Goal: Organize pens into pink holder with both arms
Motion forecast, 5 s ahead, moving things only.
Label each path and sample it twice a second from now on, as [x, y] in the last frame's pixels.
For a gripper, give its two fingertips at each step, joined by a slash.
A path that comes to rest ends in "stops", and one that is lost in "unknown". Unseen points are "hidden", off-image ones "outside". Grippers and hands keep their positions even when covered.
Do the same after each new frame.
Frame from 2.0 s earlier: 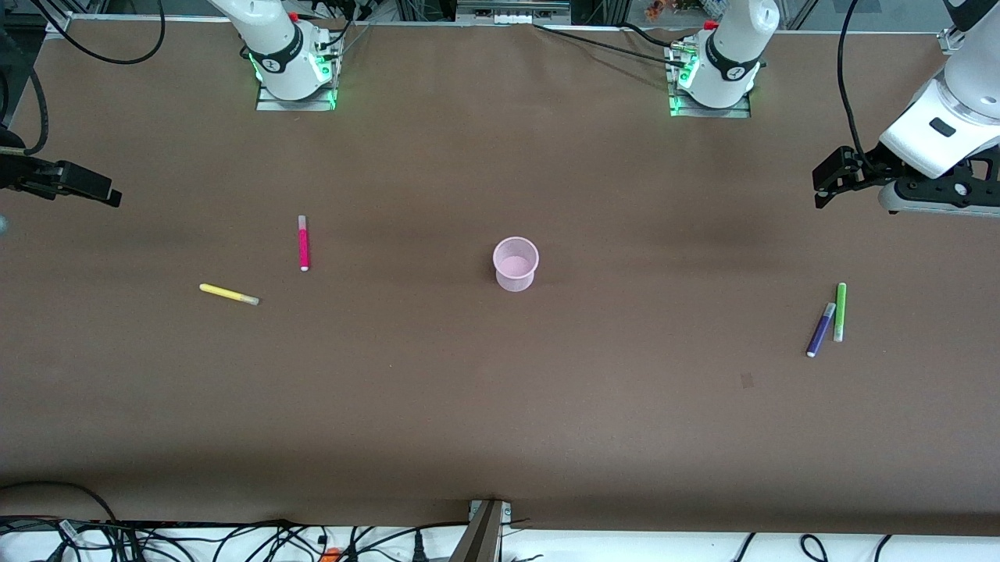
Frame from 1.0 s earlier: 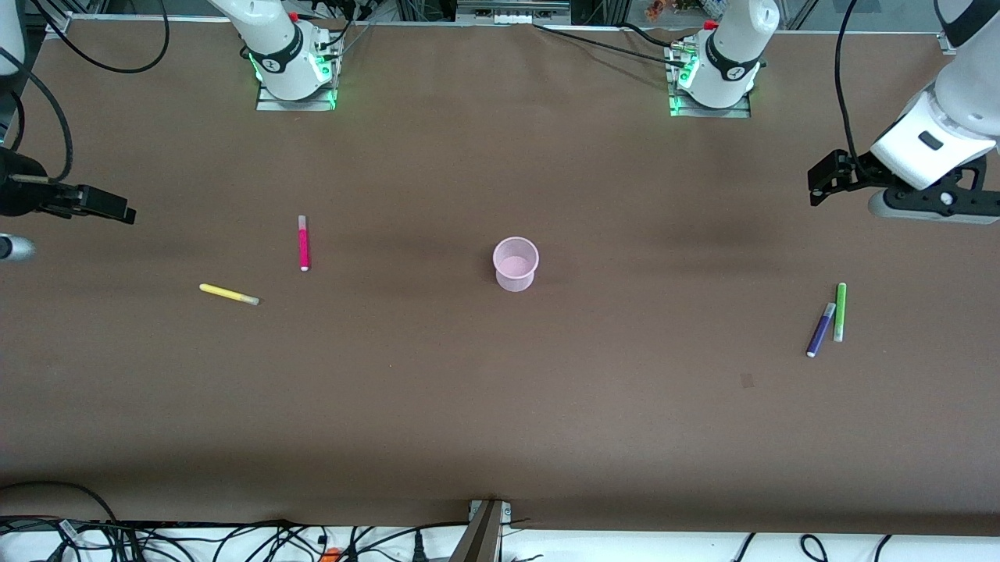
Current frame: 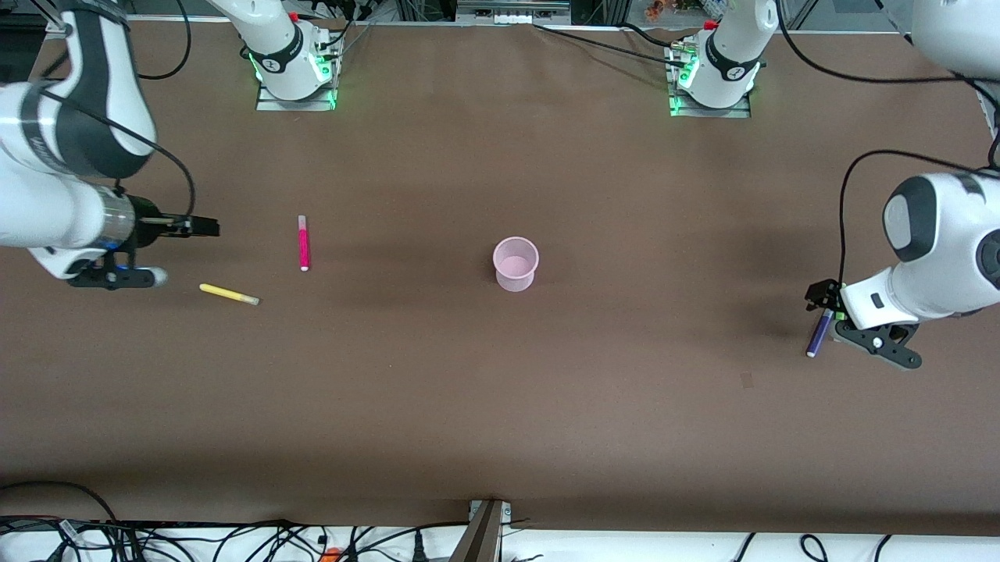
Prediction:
pink pen: [303, 244] [303, 244] [303, 244] [303, 244] [300, 244] [282, 247] [250, 248] [216, 242] [203, 240] [234, 242] [305, 245]
purple pen: [820, 329] hidden hidden hidden [816, 317] hidden [575, 266] [516, 249] [500, 250] [509, 258] [509, 258]
green pen: [841, 312] [841, 312] [841, 312] [860, 320] [900, 337] [929, 352] stops
robot's left gripper: [811, 306]/[857, 329] [799, 332]/[837, 359] [793, 335]/[827, 358] [804, 342]/[811, 347] [791, 318]/[798, 324] [681, 274]/[685, 283] [538, 264]/[539, 274] [473, 236]/[471, 244] [483, 232]/[478, 250] [507, 189]/[499, 237] [569, 194]/[588, 239]
robot's right gripper: [166, 230]/[215, 231] [235, 230]/[279, 227] [258, 227]/[298, 224] [273, 247]/[310, 244] [288, 250]/[302, 249] [286, 257]/[293, 257] [234, 253]/[242, 253] [196, 248]/[205, 248] [197, 247]/[206, 248] [206, 249]/[215, 250] [291, 250]/[301, 251]

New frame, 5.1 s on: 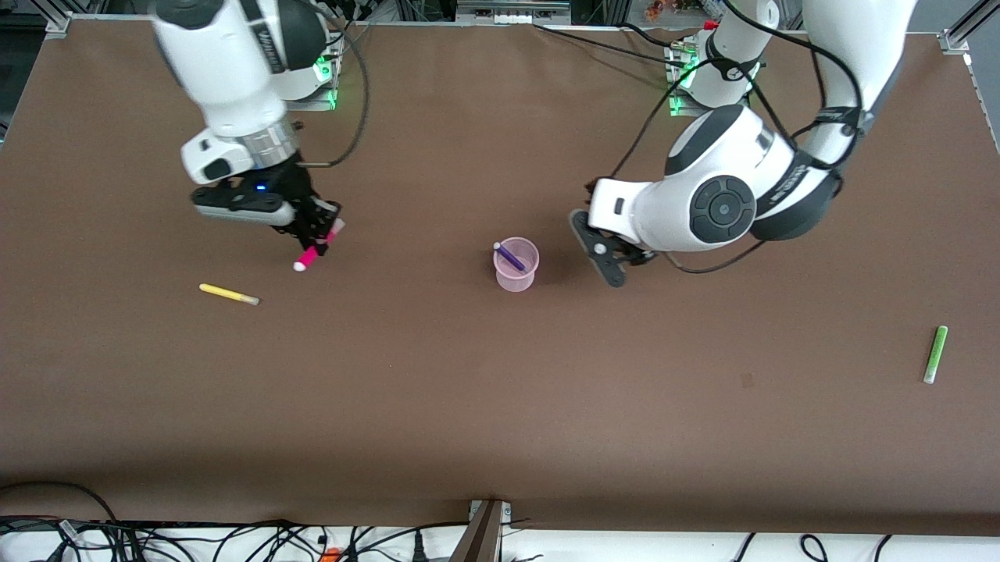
pink pen: [319, 245] [419, 253] [491, 256] [506, 269] stops
robot's left gripper: [593, 200]/[618, 243] [702, 226]/[744, 258] [790, 230]/[852, 254] [818, 204]/[884, 211] [821, 204]/[886, 208] [820, 203]/[885, 208] [824, 202]/[889, 206] stops
robot's right gripper: [311, 253]/[320, 254] [417, 265]/[426, 268] [486, 263]/[495, 265] [497, 273]/[505, 275] [497, 273]/[505, 276] [500, 270]/[507, 272] [502, 267]/[510, 270] [492, 262]/[521, 272] [485, 260]/[523, 276] [416, 263]/[460, 284] [241, 247]/[296, 258]

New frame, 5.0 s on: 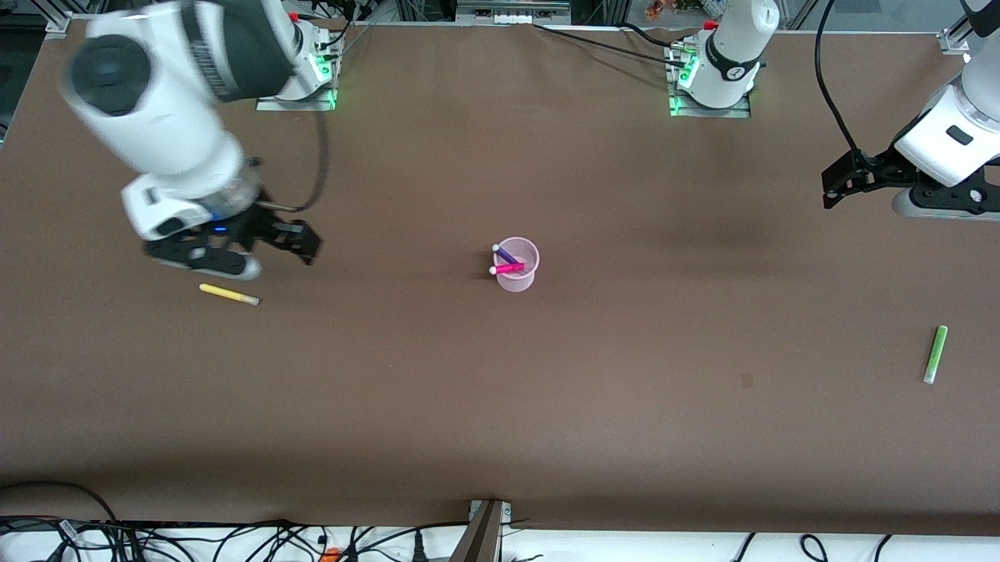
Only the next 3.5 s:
robot's right gripper: [259, 248]/[313, 261] [148, 248]/[203, 246] [159, 252]/[208, 250] [138, 253]/[189, 252] [131, 254]/[182, 253] [113, 259]/[164, 258] [90, 235]/[144, 232] [57, 211]/[114, 210]

